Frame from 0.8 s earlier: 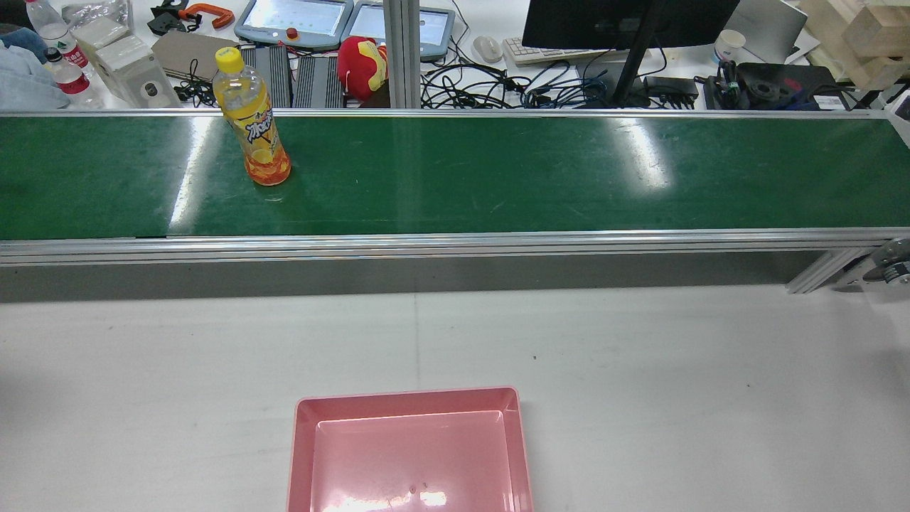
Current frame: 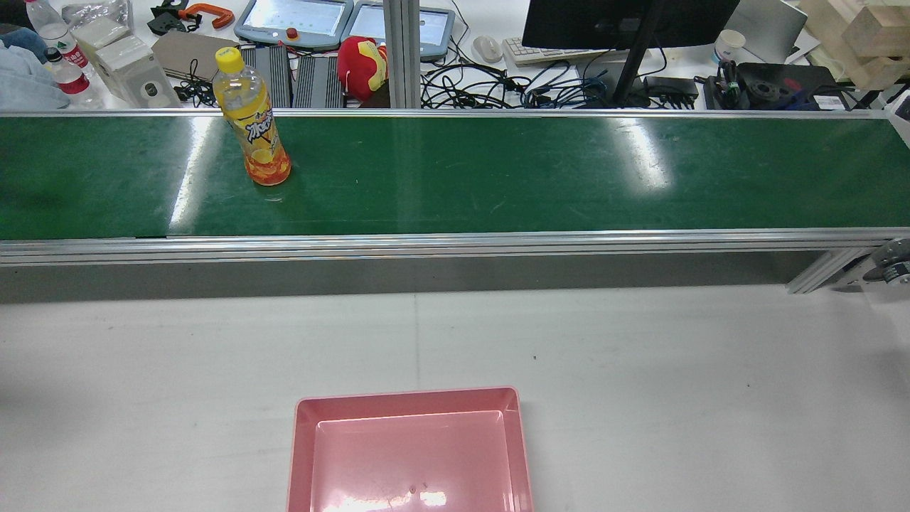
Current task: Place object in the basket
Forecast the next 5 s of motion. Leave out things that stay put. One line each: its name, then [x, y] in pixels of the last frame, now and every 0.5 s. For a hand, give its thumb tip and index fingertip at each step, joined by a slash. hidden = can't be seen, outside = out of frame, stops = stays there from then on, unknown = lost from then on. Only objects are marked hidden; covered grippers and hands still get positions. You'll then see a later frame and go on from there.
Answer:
yellow-capped iced tea bottle: [252, 122] [252, 122] [252, 122] [252, 122] [252, 122] [252, 122] [252, 122] [252, 122] [238, 128] [264, 166] [300, 213]
five-fingered robot hand: outside [73, 158]/[90, 40] [122, 166]/[142, 52] [170, 157]/[192, 50] [225, 163]/[238, 62] [243, 156]/[258, 59] [259, 149]/[275, 55] [280, 127]/[295, 76] [274, 115]/[274, 88] [308, 155]/[308, 127] [352, 209]/[356, 177]

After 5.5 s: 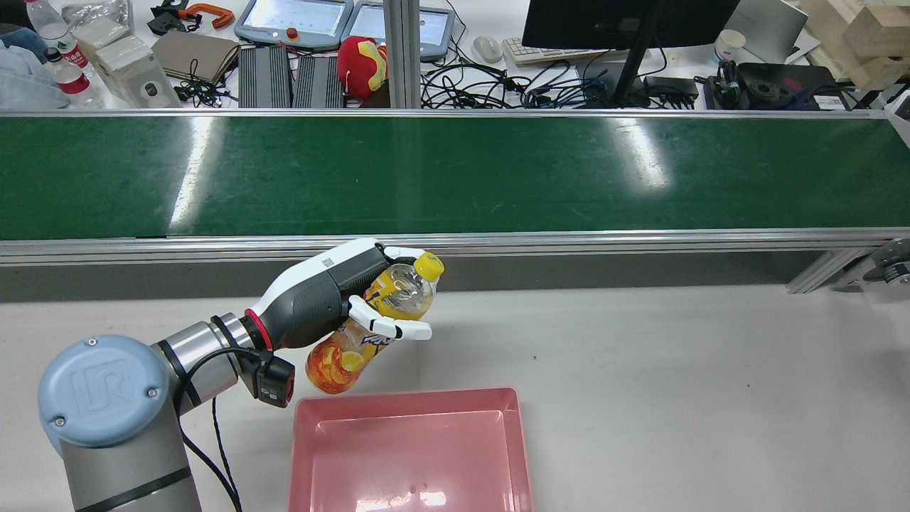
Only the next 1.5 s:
yellow-capped iced tea bottle: [371, 324] [413, 385] [455, 445] [478, 478]
five-fingered robot hand: [429, 333]/[432, 289] [429, 384]/[455, 311] [429, 436]/[478, 333] [429, 464]/[491, 346]

